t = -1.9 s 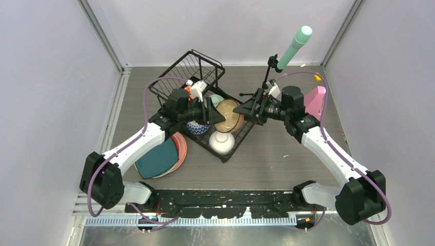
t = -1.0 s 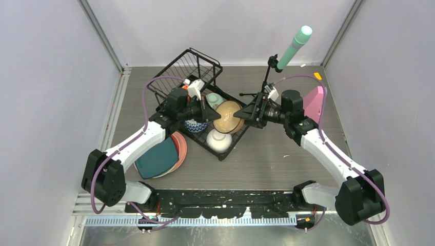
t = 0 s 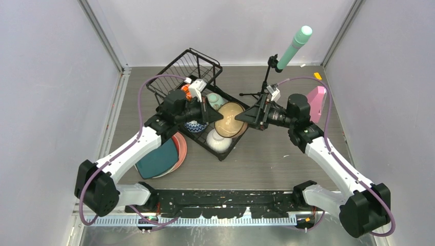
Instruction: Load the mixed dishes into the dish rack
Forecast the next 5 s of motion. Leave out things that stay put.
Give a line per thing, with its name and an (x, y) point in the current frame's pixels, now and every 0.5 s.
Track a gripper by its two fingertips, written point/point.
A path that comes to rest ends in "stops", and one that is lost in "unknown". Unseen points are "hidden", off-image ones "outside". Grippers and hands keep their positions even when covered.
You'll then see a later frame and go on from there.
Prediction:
tan bowl: (231, 120) (230, 119) (229, 117) (228, 117) (226, 116) (225, 114) (224, 112) (223, 114) (222, 115) stops
robot's left gripper: (222, 116)/(223, 116) (222, 113)/(223, 113) (219, 111)/(220, 112) (217, 110)/(218, 111) (217, 110)/(217, 111) (216, 109)/(216, 109) (215, 107)/(216, 108) (214, 109)/(215, 109) (213, 113)/(214, 113) (211, 114)/(216, 115) (210, 116)/(218, 117)
robot's right gripper: (236, 117)/(241, 122) (236, 114)/(240, 119) (236, 112)/(240, 118) (236, 111)/(240, 118) (233, 112)/(238, 119) (235, 112)/(241, 117) (231, 110)/(235, 115) (230, 111)/(234, 115) (229, 112)/(234, 117) stops

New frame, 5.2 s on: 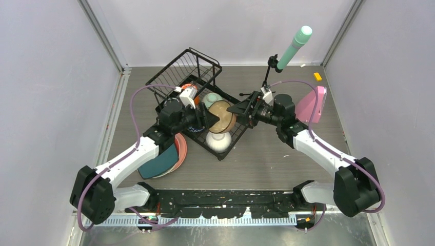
tan bowl: (222, 117) (222, 117) (223, 118) (224, 118) (226, 117) (227, 118) (229, 120) (232, 119) (235, 118) stops
robot's left gripper: (209, 116)/(218, 117) (211, 116)/(211, 116) (212, 117)/(213, 117) (216, 112)/(216, 112) (215, 110)/(216, 111) (215, 110)/(217, 110) (215, 105)/(220, 106) (215, 110)/(221, 112) (207, 112)/(213, 114) (200, 112)/(207, 115) (197, 116)/(203, 118)
robot's right gripper: (228, 110)/(233, 119) (228, 111)/(232, 119) (229, 115)/(233, 122) (229, 116)/(233, 125) (229, 116)/(233, 125) (230, 115)/(234, 124) (231, 119)/(238, 128) (230, 115)/(240, 122) (234, 112)/(248, 114) (231, 118)/(245, 112) (229, 118)/(243, 112)

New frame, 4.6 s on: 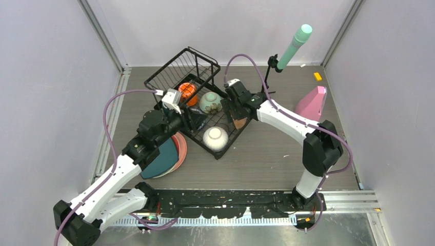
robot's left gripper: (200, 112)/(206, 115) (196, 116)/(203, 119) (195, 117)/(202, 119) (193, 115)/(200, 117) (189, 115)/(197, 117) (189, 115)/(197, 117) (194, 118)/(201, 120) (200, 119)/(207, 122) (198, 118)/(206, 121) (193, 116)/(202, 120) (194, 117)/(203, 120)
robot's right gripper: (231, 118)/(246, 112) (229, 118)/(243, 112) (230, 118)/(244, 112) (229, 116)/(243, 109) (235, 107)/(240, 105) (232, 113)/(239, 111) (237, 109)/(244, 111) (234, 113)/(240, 115) (219, 114)/(229, 115) (214, 119)/(223, 118) (216, 121)/(221, 120)

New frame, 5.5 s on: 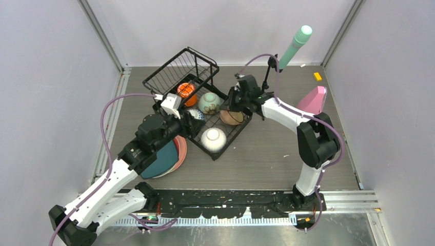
tan bowl: (231, 114) (219, 113) (218, 113) (219, 113) (222, 113) (232, 117) (231, 114) stops
mint green microphone on tripod: (280, 65) (314, 79) (326, 112) (317, 135) stops
robot's left gripper: (194, 117)/(205, 121) (202, 119)/(213, 122) (203, 120)/(214, 123) (205, 123)/(217, 126) (212, 120)/(225, 124) (219, 115)/(232, 120) (221, 114)/(236, 120) (225, 107)/(241, 117) (222, 109)/(238, 119) (226, 111)/(239, 120) (227, 111)/(240, 120)
robot's right gripper: (220, 109)/(221, 109) (217, 102)/(217, 102) (217, 102)/(218, 102) (218, 102)/(218, 102) (223, 99)/(224, 100) (231, 101)/(231, 105) (234, 103)/(234, 104) (235, 104)/(235, 105) stops

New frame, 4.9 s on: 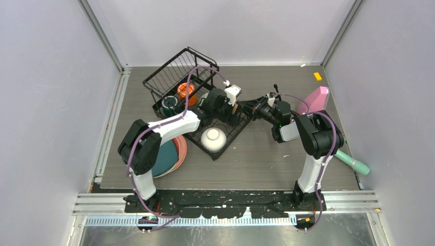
robot's left gripper: (227, 111)/(240, 120) (229, 112)/(241, 120) (229, 113)/(241, 122) (229, 113)/(240, 121) (230, 115)/(241, 124) (222, 108)/(234, 118) (225, 108)/(235, 120) (227, 108)/(238, 120) (229, 115)/(241, 129) stops
robot's right gripper: (238, 103)/(238, 104) (238, 103)/(238, 105) (238, 103)/(238, 105) (239, 103)/(238, 105) (239, 103)/(238, 111) (247, 107)/(252, 116) (255, 116)/(263, 124) (271, 121)/(281, 132) (278, 120)/(287, 133) stops

